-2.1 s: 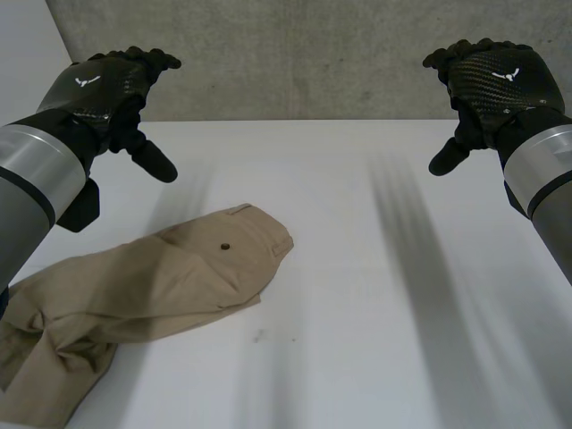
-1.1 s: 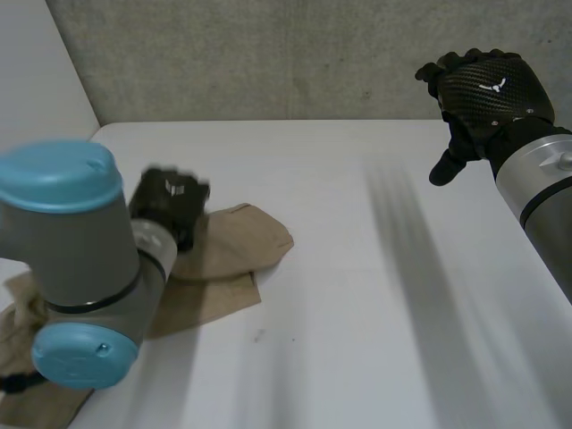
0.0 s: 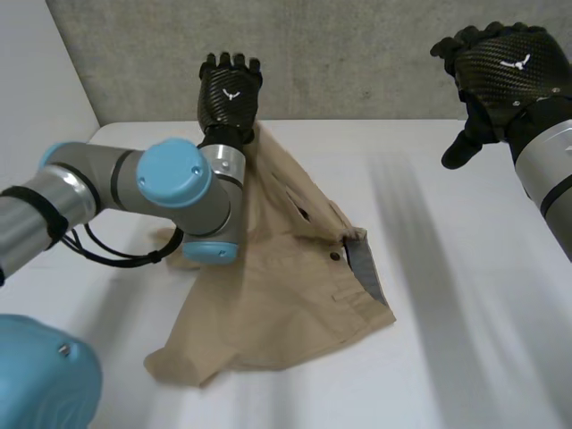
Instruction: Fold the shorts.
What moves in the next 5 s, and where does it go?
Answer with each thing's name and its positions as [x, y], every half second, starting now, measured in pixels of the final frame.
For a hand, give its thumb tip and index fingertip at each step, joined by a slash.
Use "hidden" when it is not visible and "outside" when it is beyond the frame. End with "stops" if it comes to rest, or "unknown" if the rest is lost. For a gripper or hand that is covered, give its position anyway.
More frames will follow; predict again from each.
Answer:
khaki shorts: [266, 273] [265, 261] [264, 262] [264, 262] [260, 259] [264, 255] [268, 254] [268, 236] [265, 179] [262, 122] [268, 126]
left robot hand: [249, 137]/[255, 63] [207, 175]/[222, 87] [167, 326]/[188, 220] [149, 376]/[170, 272] [149, 403]/[173, 298] [166, 340]/[173, 304] [167, 293]/[173, 263] [161, 256]/[167, 230] [133, 167]/[138, 148] [105, 78]/[109, 66] [103, 92]/[108, 78]
right robot hand: [448, 164]/[433, 52] [411, 263]/[369, 181] [391, 325]/[356, 263] [382, 333]/[349, 282] [377, 290]/[362, 260] [391, 294]/[380, 263] [390, 339]/[368, 285] [390, 309]/[370, 260] [412, 208]/[396, 167] [434, 108]/[422, 74] [442, 101]/[430, 73]

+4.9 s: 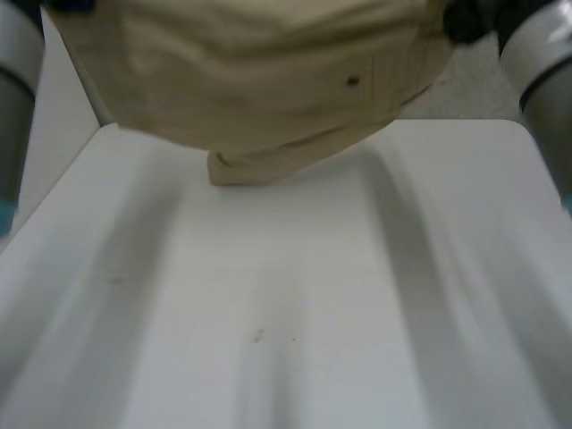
khaki shorts: [259, 76] [285, 244] [282, 283] [276, 303] [276, 304] stops
left robot hand: [82, 6]/[86, 0] [142, 302]/[153, 271] [144, 341]/[166, 280] [166, 298]/[199, 210] [190, 259]/[220, 210] [191, 253]/[226, 201] [177, 269]/[217, 218] [157, 280]/[199, 217] [173, 270]/[210, 206] [135, 298]/[173, 248] [125, 291]/[165, 214]
right robot hand: [452, 28]/[442, 0] [426, 276]/[404, 245] [434, 328]/[403, 291] [434, 348]/[401, 305] [432, 360]/[394, 313] [431, 359]/[394, 313] [432, 357]/[393, 309] [431, 356]/[393, 308] [431, 357]/[393, 310] [433, 357]/[395, 310] [425, 349]/[391, 301]

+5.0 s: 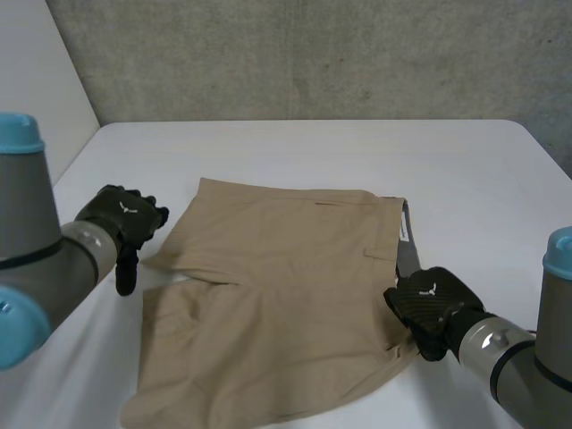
khaki shorts: [272, 304] [270, 297] [276, 272] [276, 274] [280, 270] [287, 277] [290, 294] [295, 275] [300, 256] [300, 256] [308, 258]
left robot hand: [125, 291]/[165, 214] [140, 427]/[181, 335] [136, 427]/[177, 347] [146, 404]/[170, 316] [143, 367]/[161, 300] [127, 341]/[142, 296] [125, 337]/[145, 287] [169, 273]/[189, 222] [213, 210]/[233, 156] [196, 223]/[211, 135] [197, 293]/[210, 205]
right robot hand: [425, 349]/[391, 301] [400, 302]/[390, 276] [404, 269]/[399, 244] [408, 279]/[399, 251] [409, 280]/[400, 253] [443, 305]/[421, 269] [475, 318]/[440, 267] [445, 264]/[420, 207] [415, 210]/[399, 147] [430, 249]/[413, 172] [441, 309]/[424, 254]

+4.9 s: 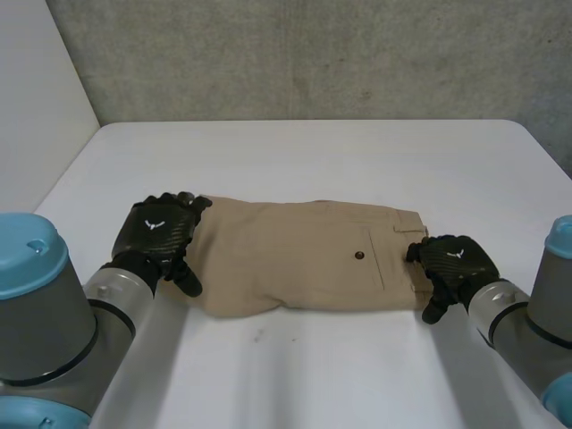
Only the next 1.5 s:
khaki shorts: [300, 256] [338, 263] [311, 273] [302, 283]
left robot hand: [197, 291]/[210, 203] [198, 300]/[211, 213] [196, 302]/[210, 213] [233, 291]/[246, 201]
right robot hand: [429, 319]/[410, 256] [489, 270]/[481, 244] [347, 322]/[297, 273] [325, 308]/[279, 241]

